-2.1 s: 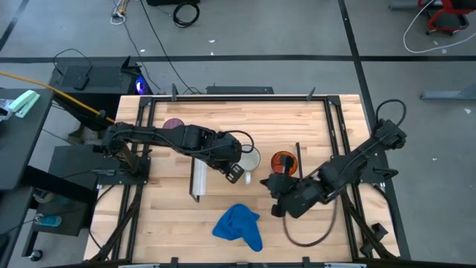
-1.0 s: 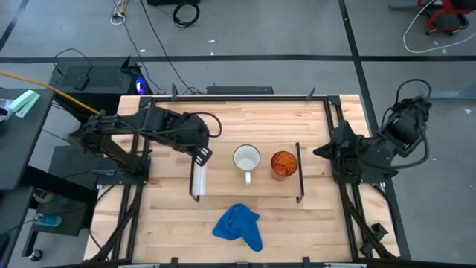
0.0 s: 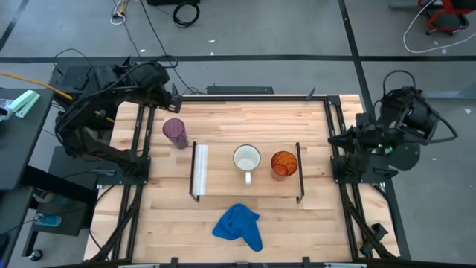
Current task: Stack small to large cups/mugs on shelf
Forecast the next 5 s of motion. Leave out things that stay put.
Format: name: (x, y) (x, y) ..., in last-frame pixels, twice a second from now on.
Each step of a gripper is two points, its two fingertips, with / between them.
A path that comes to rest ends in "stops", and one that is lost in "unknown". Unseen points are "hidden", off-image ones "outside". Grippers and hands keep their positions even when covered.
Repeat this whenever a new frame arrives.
robot's left gripper: (170, 102)/(171, 102) (170, 102)/(171, 102) (169, 102)/(172, 102) (169, 102)/(172, 102) (169, 102)/(172, 102) (166, 98)/(169, 98) (160, 117)/(163, 117) (164, 121)/(169, 121) (162, 128)/(169, 129) (165, 130)/(168, 130) (166, 127)/(167, 127)
robot's right gripper: (329, 142)/(329, 141) (325, 151)/(325, 151) (339, 161)/(338, 161) (323, 137)/(323, 137) (341, 114)/(341, 114) (333, 120)/(333, 120) stops

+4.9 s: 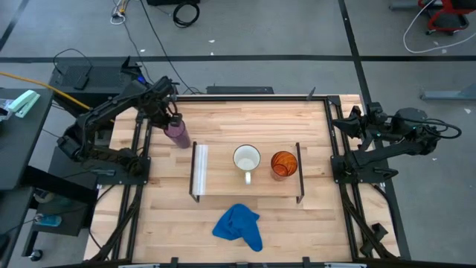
purple textured cup: (177, 132) (177, 105) (195, 113) (202, 139) (201, 152) (200, 152) (202, 156) (205, 158) stops
robot's left gripper: (167, 129)/(167, 129) (162, 105)/(162, 105) (178, 105)/(179, 105) (188, 134)/(188, 134) (188, 147)/(188, 147) (188, 145)/(188, 145) (190, 150)/(190, 150) (194, 151)/(195, 151) stops

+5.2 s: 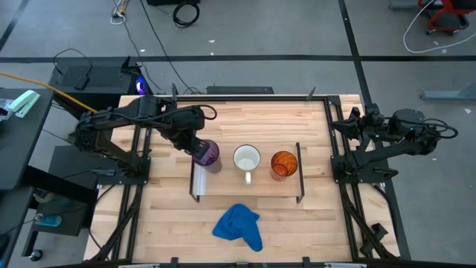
robot's left gripper: (196, 150)/(198, 152) (200, 152)/(204, 154) (200, 152)/(204, 154) (199, 147)/(203, 150) (198, 129)/(201, 133) (189, 93)/(192, 97) (189, 86)/(192, 91) (209, 103)/(211, 109) (195, 72)/(197, 77) (186, 57)/(188, 62) (184, 56)/(186, 61)
robot's right gripper: (330, 125)/(329, 124) (330, 125)/(329, 124) (330, 125)/(330, 124) (329, 125)/(329, 124) (329, 125)/(329, 124) (329, 125)/(329, 125) (329, 126)/(329, 126) (341, 133)/(340, 132) (381, 121)/(381, 120) (449, 84)/(449, 83) (419, 104)/(418, 103)

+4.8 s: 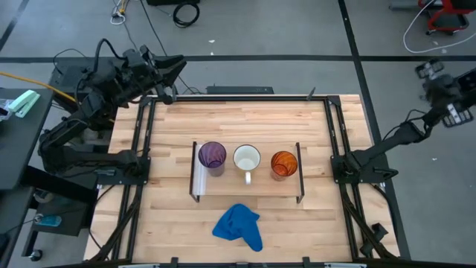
robot's left gripper: (183, 56)/(186, 61) (184, 56)/(186, 61) (188, 58)/(190, 63) (181, 70)/(183, 75) (152, 82)/(155, 85) (141, 93)/(144, 96) (138, 96)/(141, 99) (136, 95)/(140, 98) (136, 95)/(140, 97) (147, 97)/(151, 99) (154, 101)/(158, 103)
robot's right gripper: (436, 87)/(435, 86) (390, 117)/(390, 116) (369, 127)/(368, 126) (362, 128)/(361, 127) (369, 123)/(368, 123) (359, 128)/(359, 127) (352, 121)/(351, 120) (337, 106)/(337, 105) (331, 102)/(331, 101) (333, 108)/(333, 107) (335, 115)/(335, 114)

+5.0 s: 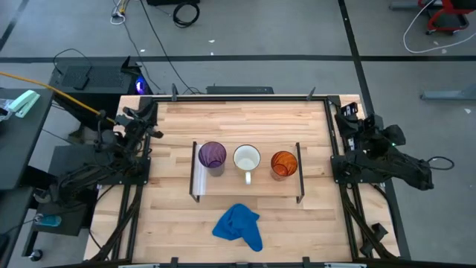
robot's left gripper: (154, 101)/(158, 103) (160, 104)/(163, 106) (160, 104)/(163, 107) (163, 107)/(166, 109) (166, 111)/(169, 113) (168, 115)/(171, 117) stops
robot's right gripper: (335, 115)/(335, 114) (327, 122)/(327, 122) (325, 123)/(325, 122) (317, 127)/(316, 126) (305, 132)/(305, 132) (300, 137)/(300, 136) (299, 135)/(299, 134) (300, 130)/(301, 130) stops

